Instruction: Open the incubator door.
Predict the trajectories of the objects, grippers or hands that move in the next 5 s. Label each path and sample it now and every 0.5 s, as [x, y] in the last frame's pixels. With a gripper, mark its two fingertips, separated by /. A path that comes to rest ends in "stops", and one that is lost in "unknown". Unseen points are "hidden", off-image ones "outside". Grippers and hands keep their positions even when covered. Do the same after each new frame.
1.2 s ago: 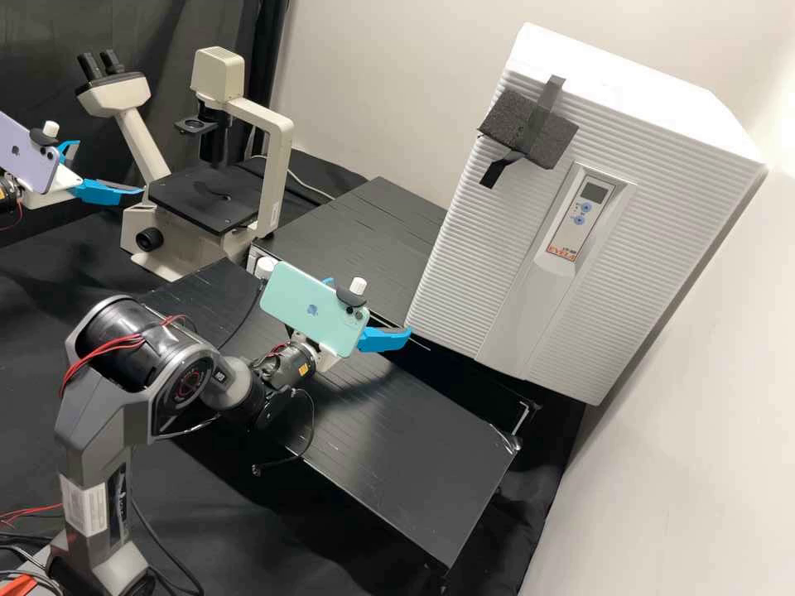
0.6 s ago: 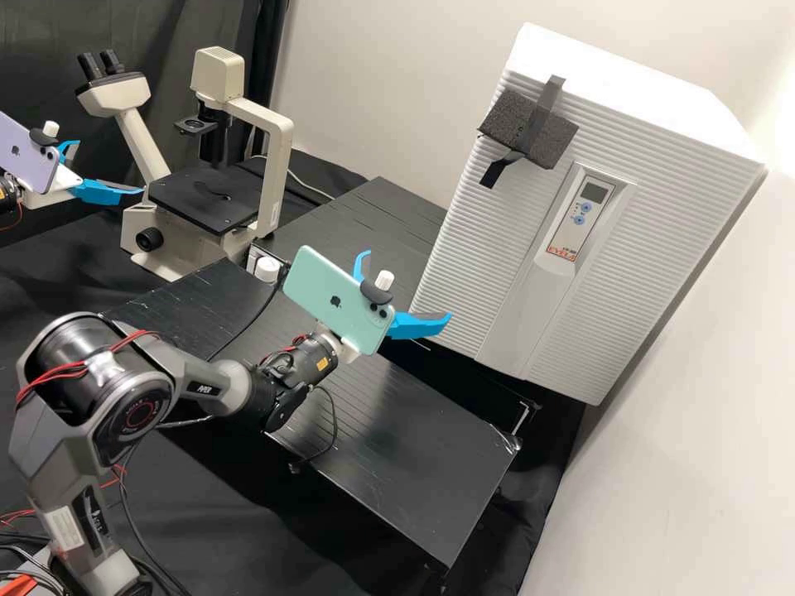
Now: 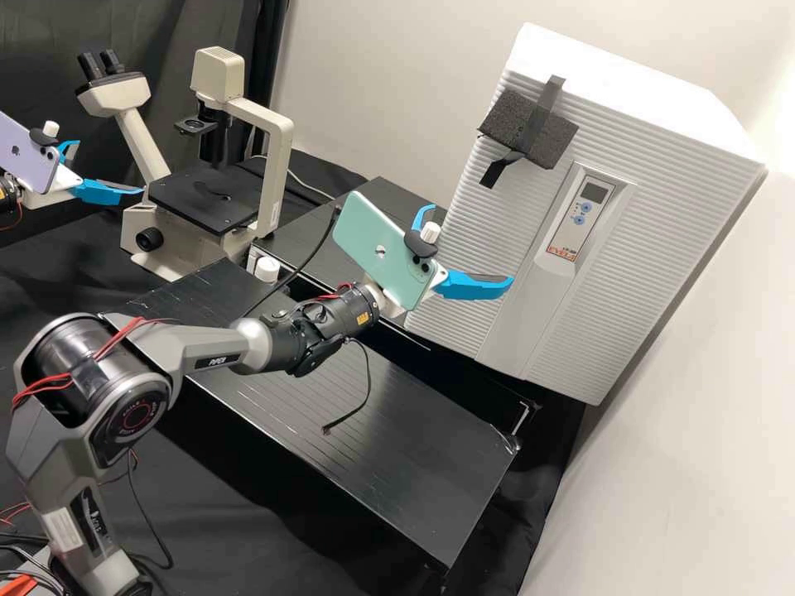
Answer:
white ribbed incubator door: [569, 240] [569, 240] [569, 240] [569, 240] [569, 240] [569, 240] [569, 240] [569, 243] [570, 246] [572, 253] [579, 267]
robot's right gripper: [504, 285]/[426, 211] [493, 252]/[415, 183] [498, 266]/[425, 200] [497, 257]/[454, 215] [496, 258]/[453, 216] [493, 258]/[449, 217] [490, 256]/[446, 216] [491, 256]/[446, 216] [497, 268]/[449, 227] [498, 307]/[449, 257] [516, 371]/[444, 272]

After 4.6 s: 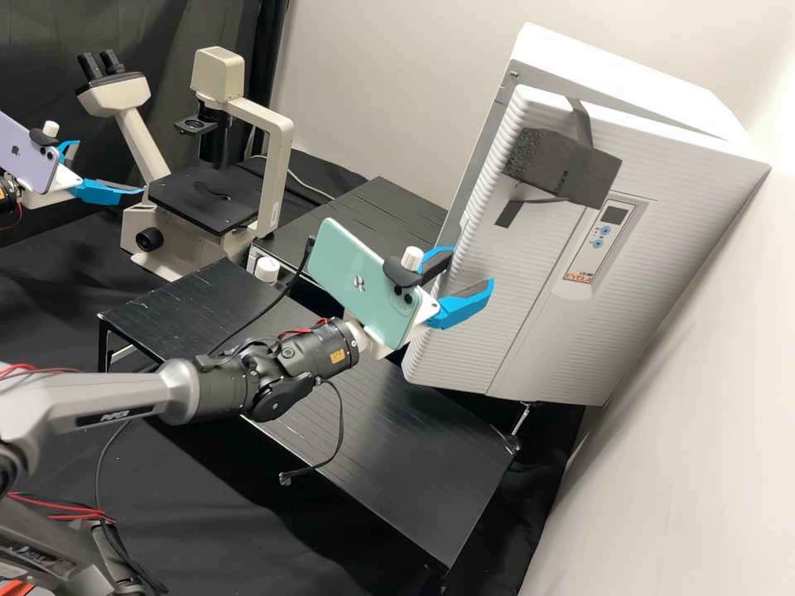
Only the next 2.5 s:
white ribbed incubator door: [573, 256] [580, 268] [589, 277] [636, 309] [624, 303] [619, 301]
robot's right gripper: [499, 312]/[450, 261] [519, 376]/[449, 274] [531, 405]/[476, 294] [522, 526]/[526, 377] [515, 498]/[512, 352] [481, 417]/[454, 269]

